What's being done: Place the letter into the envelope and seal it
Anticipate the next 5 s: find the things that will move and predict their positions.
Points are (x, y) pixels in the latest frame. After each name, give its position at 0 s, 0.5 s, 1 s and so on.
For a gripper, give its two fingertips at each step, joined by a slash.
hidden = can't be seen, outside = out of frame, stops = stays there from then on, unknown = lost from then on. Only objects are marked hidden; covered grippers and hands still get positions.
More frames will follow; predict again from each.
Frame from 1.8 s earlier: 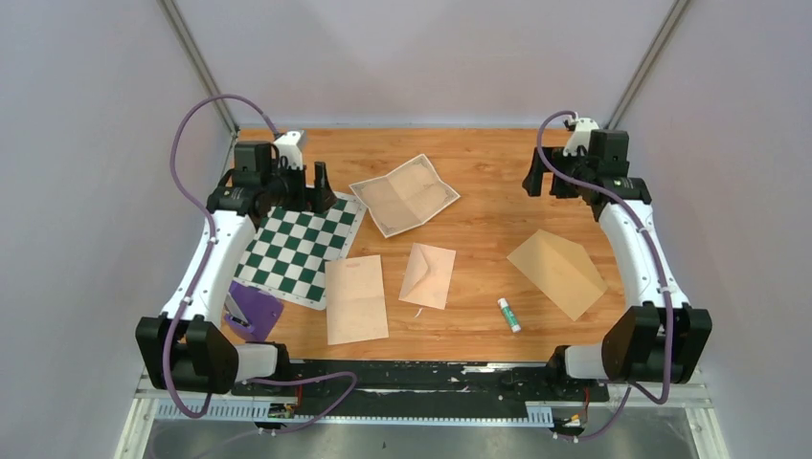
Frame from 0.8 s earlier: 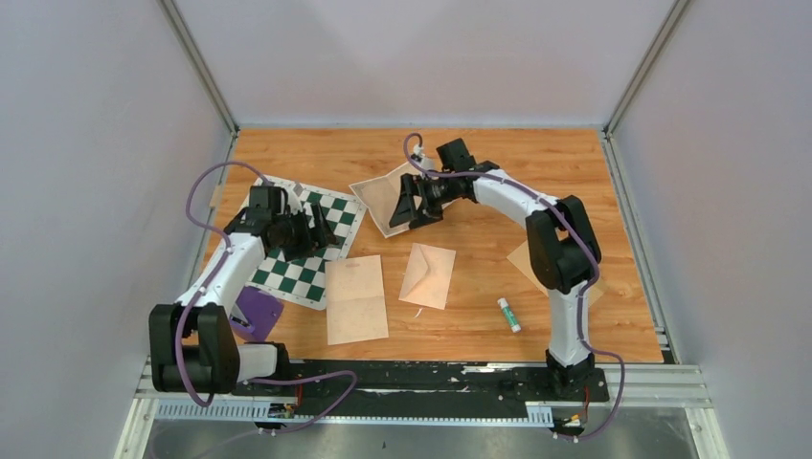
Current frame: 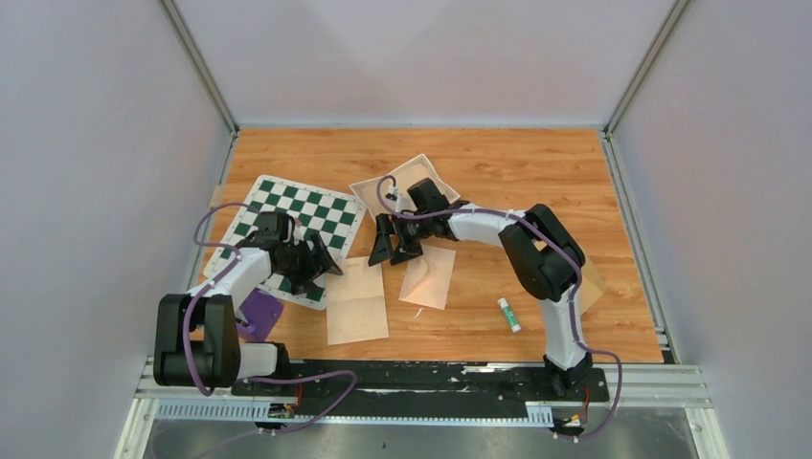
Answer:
cream folded letter: (357, 299) (359, 299) (359, 298) (362, 275) (391, 178) (398, 159) (402, 147) (404, 149) (406, 153) (408, 175) (412, 178)
robot's left gripper: (319, 288)/(340, 272) (324, 287)/(342, 271) (322, 287)/(342, 271) (318, 255)/(343, 241) (323, 142)/(346, 151) (366, 141)/(378, 163) (381, 148)/(384, 158) (385, 157)/(385, 157) (386, 159)/(386, 159) (393, 169)/(393, 169) (393, 168)/(393, 168)
robot's right gripper: (369, 263)/(390, 263) (364, 269)/(379, 269) (370, 274)/(374, 274) (375, 264)/(375, 264) (421, 148)/(422, 148) (431, 141)/(431, 140) (435, 133)/(436, 132) (439, 129)/(440, 129) (463, 125)/(471, 113) (455, 111)/(462, 107) (436, 153)/(437, 153)

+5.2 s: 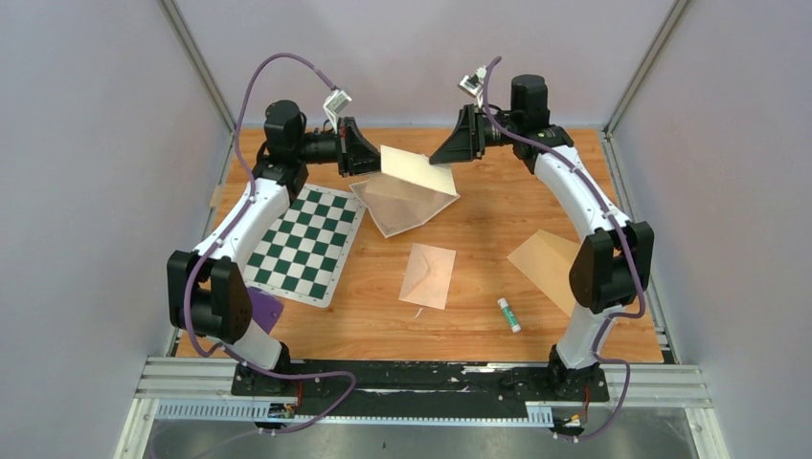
cream folded letter: (414, 176) (410, 175) (409, 175) (406, 187) (405, 196) (405, 202) (407, 202) (409, 202) (403, 206) stops
robot's left gripper: (394, 165)/(394, 165) (394, 160)/(394, 160) (382, 155)/(385, 166) (375, 171)/(377, 190) (393, 175)/(395, 186) (394, 186)/(394, 186) (396, 186)/(396, 186) (399, 184)/(399, 184) (393, 193)/(393, 193) stops
robot's right gripper: (431, 159)/(431, 158) (430, 160)/(430, 159) (432, 160)/(432, 160) (427, 176)/(427, 175) (424, 187)/(424, 185) (423, 189)/(423, 188) (416, 189)/(418, 174) (405, 183)/(405, 181) (424, 182)/(425, 179) (433, 191)/(435, 174) (421, 186)/(421, 177)

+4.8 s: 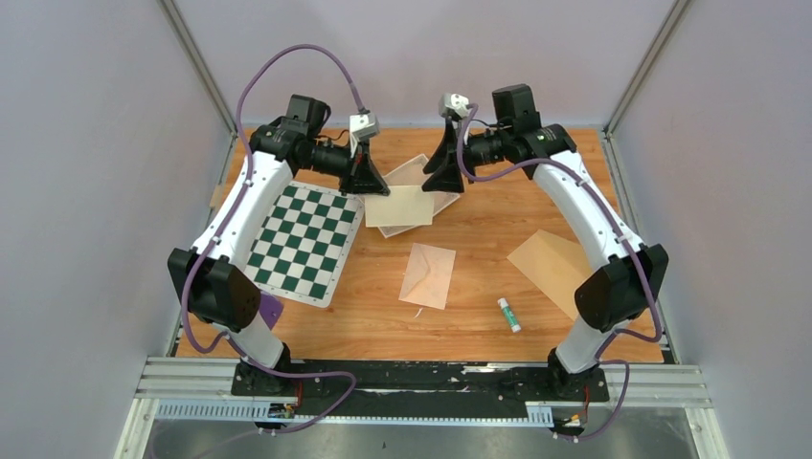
cream folded letter: (400, 205) (400, 205) (397, 205) (396, 205) (399, 198) (412, 155) (417, 121) (410, 110) (409, 115) (410, 163) (412, 159)
robot's left gripper: (390, 192)/(390, 192) (389, 192)/(389, 192) (388, 192)/(388, 192) (388, 193)/(388, 193) (389, 191)/(389, 191) (383, 153)/(391, 174) (358, 87)/(371, 95) (376, 103)/(379, 107) (379, 111)/(379, 111) (384, 157)/(384, 157) (385, 160)/(385, 160)
robot's right gripper: (424, 187)/(424, 172) (426, 190)/(426, 188) (440, 192)/(440, 188) (423, 186)/(423, 165) (401, 189)/(401, 180) (401, 174)/(401, 173) (424, 108)/(424, 107) (421, 104)/(421, 103) (415, 123)/(418, 109) (419, 149)/(421, 133) (418, 149)/(418, 148)

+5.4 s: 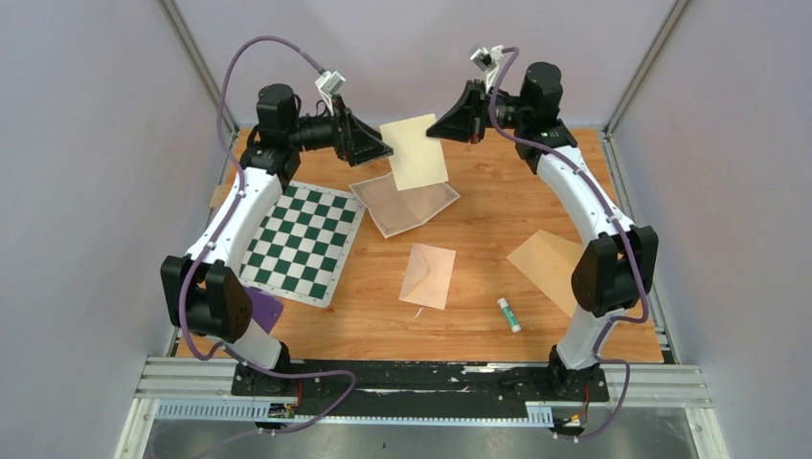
cream folded letter: (415, 152) (414, 140) (414, 133) (411, 134) (407, 136) (413, 182) (419, 222) (419, 240) (409, 239) (403, 238) (396, 236)
small pink envelope: (428, 275) (428, 275) (428, 275) (428, 275) (428, 275) (428, 275) (428, 275) (424, 274) (414, 269) stops
robot's left gripper: (383, 138)/(393, 150) (392, 129)/(395, 136) (394, 132)/(394, 134) (397, 132)/(398, 134) (399, 134)/(399, 134) (394, 153)/(394, 153) (417, 225)/(417, 225) (420, 244)/(420, 244) (405, 237)/(405, 237) (402, 233)/(402, 233) (393, 226)/(393, 226)
robot's right gripper: (427, 131)/(427, 131) (430, 117)/(430, 117) (430, 111)/(430, 111) (427, 113)/(428, 112) (425, 113)/(425, 112) (461, 168)/(468, 167) (453, 223)/(460, 226) (444, 251)/(448, 254) (445, 257)/(448, 260) (426, 247)/(429, 249) (424, 255)/(425, 256)

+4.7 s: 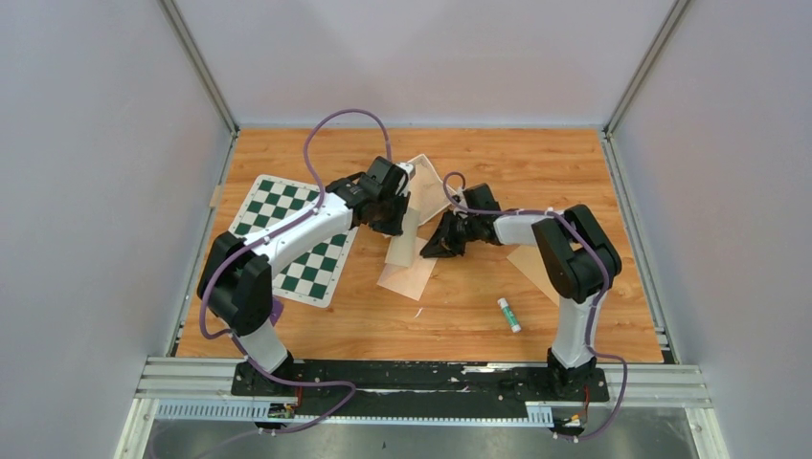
cream folded letter: (402, 237) (393, 235) (399, 235) (416, 246) (417, 239) (401, 217) (344, 191) (341, 192) (349, 187) (377, 199) (391, 214)
small pink envelope: (410, 268) (409, 265) (409, 265) (409, 265) (413, 267) (429, 269) (429, 269) (425, 265) (417, 257) (421, 243) (424, 231)
robot's left gripper: (400, 233)/(400, 233) (389, 226)/(389, 226) (396, 226)/(396, 226) (422, 244)/(422, 244) (417, 247)/(417, 247) (414, 201)/(414, 201) (339, 194)/(339, 194) (332, 191)/(332, 191) (344, 186)/(344, 186) (375, 199)/(375, 199) (372, 214)/(372, 214)
robot's right gripper: (422, 252)/(424, 253) (424, 254)/(425, 256) (424, 254)/(425, 256) (423, 254)/(425, 256) (426, 255)/(428, 257) (441, 235)/(448, 234) (437, 261)/(428, 238) (427, 260)/(418, 243) (428, 233)/(428, 231) (437, 221)/(438, 220) (441, 211)/(442, 211)

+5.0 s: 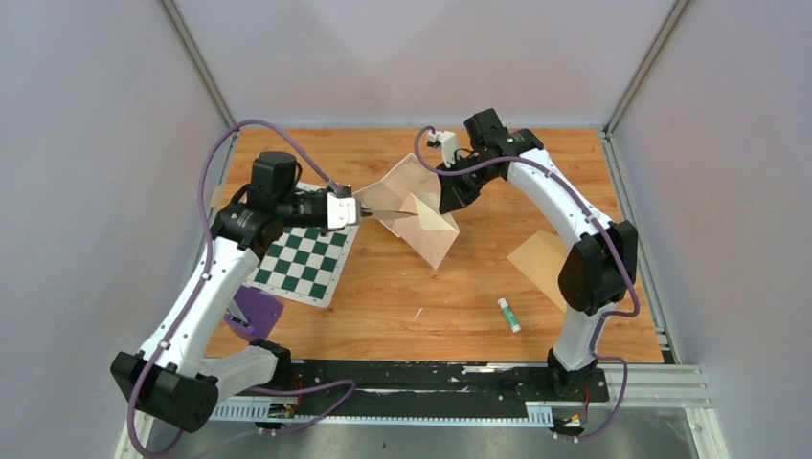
cream folded letter: (391, 214) (407, 224) (412, 231) (417, 238) (417, 242) (419, 239) (421, 236) (425, 232) (425, 240) (422, 241) (429, 243)
small pink envelope: (424, 231) (414, 233) (414, 238) (415, 243) (411, 248) (418, 243) (421, 240) (425, 234) (424, 244) (418, 247) (427, 246)
robot's left gripper: (372, 214)/(372, 214) (396, 220)/(396, 220) (394, 224)/(394, 224) (400, 218)/(400, 218) (407, 222)/(407, 222) (408, 207)/(408, 207) (409, 202)/(409, 202) (413, 227)/(413, 227) (407, 219)/(407, 219) (406, 213)/(406, 213) (412, 221)/(412, 221)
robot's right gripper: (441, 212)/(441, 211) (425, 212)/(425, 211) (419, 226)/(419, 225) (417, 226)/(417, 225) (416, 228)/(416, 227) (416, 227)/(416, 226) (421, 222)/(422, 221) stops

